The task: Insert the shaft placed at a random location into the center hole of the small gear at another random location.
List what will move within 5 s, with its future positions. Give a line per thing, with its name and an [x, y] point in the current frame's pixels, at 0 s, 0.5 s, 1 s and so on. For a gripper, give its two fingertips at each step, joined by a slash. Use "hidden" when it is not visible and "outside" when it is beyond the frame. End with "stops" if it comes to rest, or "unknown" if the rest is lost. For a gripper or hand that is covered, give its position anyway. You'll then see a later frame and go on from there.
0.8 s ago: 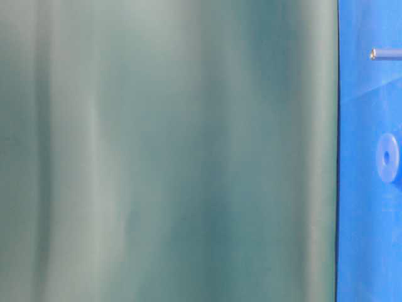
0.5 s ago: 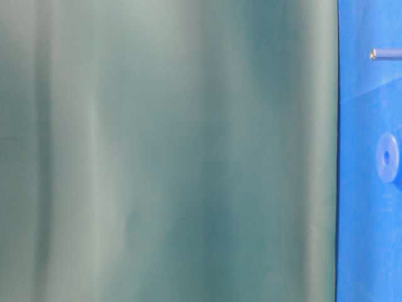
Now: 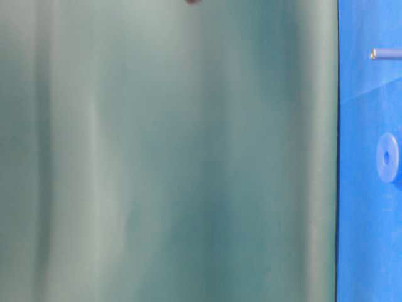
light blue metal shaft: [393, 55] [393, 55] [393, 55] [393, 55] [377, 57] [353, 62] [334, 83] [334, 145] [343, 160] [371, 159] [395, 159]
black robot gripper: [194, 2]/[190, 1] [328, 37]/[305, 42] [386, 55]/[360, 51] [382, 59]/[371, 59] [364, 64]/[358, 64] [337, 69]/[333, 68] [317, 90]/[313, 89] [316, 152]/[313, 151] [326, 168]/[322, 167] [355, 167]/[352, 166] [382, 167]/[378, 166]

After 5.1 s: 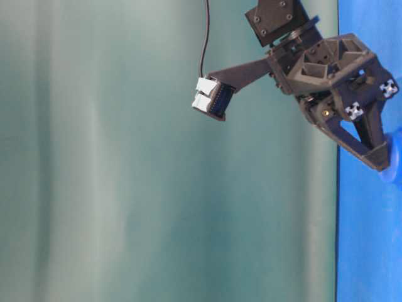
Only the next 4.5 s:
black robot gripper: [384, 168]/[380, 166] [384, 168]/[380, 167] [391, 172]/[367, 159] [324, 171]/[314, 161] [267, 160]/[265, 155] [277, 138]/[273, 134] [281, 110]/[272, 109] [281, 97]/[268, 97] stops

